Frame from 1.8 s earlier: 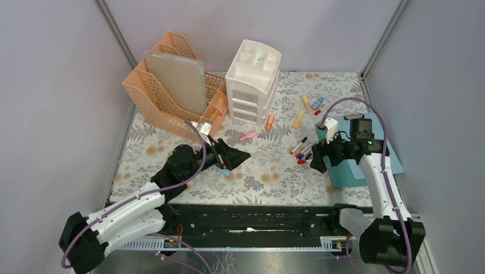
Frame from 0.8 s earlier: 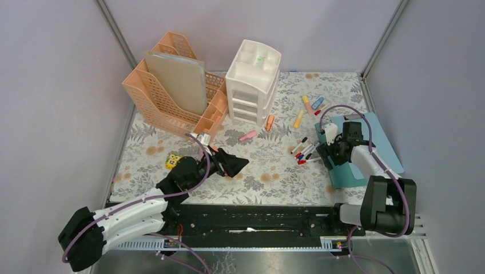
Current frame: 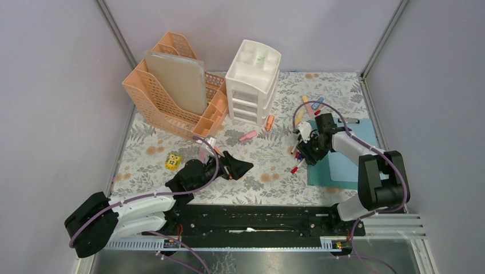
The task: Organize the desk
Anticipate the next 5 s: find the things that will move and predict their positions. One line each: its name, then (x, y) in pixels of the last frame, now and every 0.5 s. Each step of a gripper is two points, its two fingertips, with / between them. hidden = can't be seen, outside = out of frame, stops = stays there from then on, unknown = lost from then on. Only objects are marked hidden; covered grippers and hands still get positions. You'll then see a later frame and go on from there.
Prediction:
light blue clipboard: (353, 149) (347, 151) (345, 152) (345, 152) (345, 152) (345, 152) (345, 152) (345, 152) (341, 147) (334, 144) (319, 146)
robot's left gripper: (242, 161)/(253, 164) (250, 171)/(261, 173) (275, 177)/(288, 180) (274, 176)/(289, 180) (251, 158)/(268, 165) (240, 158)/(257, 165) (237, 159)/(254, 166) (237, 159)/(254, 166) (237, 160)/(255, 166) (252, 161)/(268, 169) (287, 149)/(301, 156)
robot's right gripper: (307, 163)/(315, 155) (294, 167)/(300, 159) (317, 151)/(326, 147) (334, 131)/(343, 129) (346, 125)/(357, 112) (346, 128)/(348, 117) (344, 127)/(345, 121) (344, 126)/(344, 125) (344, 123)/(344, 123) (341, 115)/(341, 115) (323, 115)/(323, 115)

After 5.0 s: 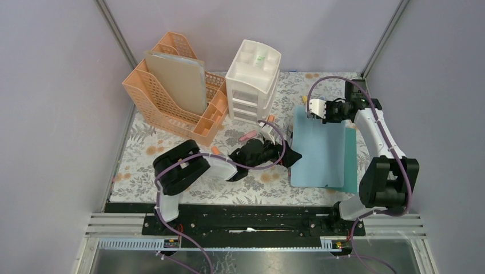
light blue clipboard: (318, 146) (312, 151) (286, 151) (265, 145) (253, 129) (241, 113) (235, 107) (235, 109) (230, 100) (201, 92) (174, 89)
robot's left gripper: (288, 149)/(302, 155) (300, 152)/(300, 152) (281, 156)/(281, 156) (243, 147)/(243, 147) (232, 144)/(232, 144) (227, 120)/(227, 120) (218, 112)/(218, 112) (217, 114)/(217, 114) (197, 100)/(207, 105) (149, 121)/(171, 116) (133, 140)/(156, 132)
robot's right gripper: (322, 115)/(322, 115) (315, 120)/(315, 120) (307, 135)/(311, 112) (299, 144)/(308, 123) (295, 146)/(302, 131) (279, 129)/(283, 114) (266, 114)/(268, 100) (252, 102)/(252, 100) (251, 96)/(251, 96) (208, 85)/(208, 85) (183, 79)/(183, 79)

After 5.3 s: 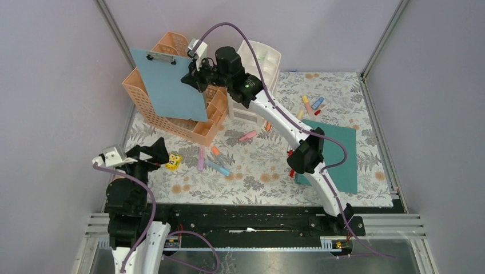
light blue clipboard: (171, 86) (169, 91) (172, 86) (172, 85) (174, 87) (171, 87) (167, 96) (163, 104) stops
robot's left gripper: (139, 144)/(161, 136) (137, 145)/(160, 138) (134, 146)/(157, 139) (134, 147)/(157, 139) (134, 147)/(157, 139) (134, 147)/(157, 139) (134, 147)/(156, 139) (136, 146)/(159, 139) (168, 137)/(186, 139) (197, 142)/(205, 145) (225, 154)/(231, 159)
robot's right gripper: (182, 80)/(182, 80) (180, 85)/(180, 85) (184, 80)/(184, 80) (183, 79)/(183, 79) (186, 83)/(186, 83) (183, 83)/(183, 83) (174, 87)/(174, 87) (173, 106)/(180, 89) (234, 113)/(237, 86) (296, 146)/(308, 133) (307, 142)/(323, 132)

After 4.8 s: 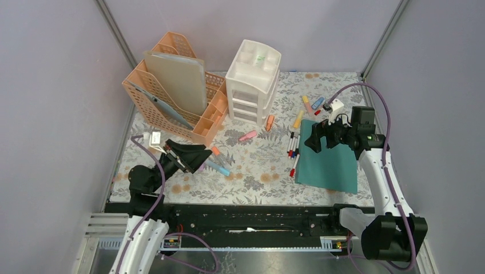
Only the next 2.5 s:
robot's left gripper: (206, 145)/(211, 149) (260, 171)/(272, 180) (284, 173)/(299, 178) (297, 173)/(315, 178) stops
robot's right gripper: (305, 142)/(321, 133) (312, 140)/(329, 133) (333, 145)/(352, 145) (343, 154)/(360, 157) (345, 157)/(360, 160) (347, 158)/(359, 160)

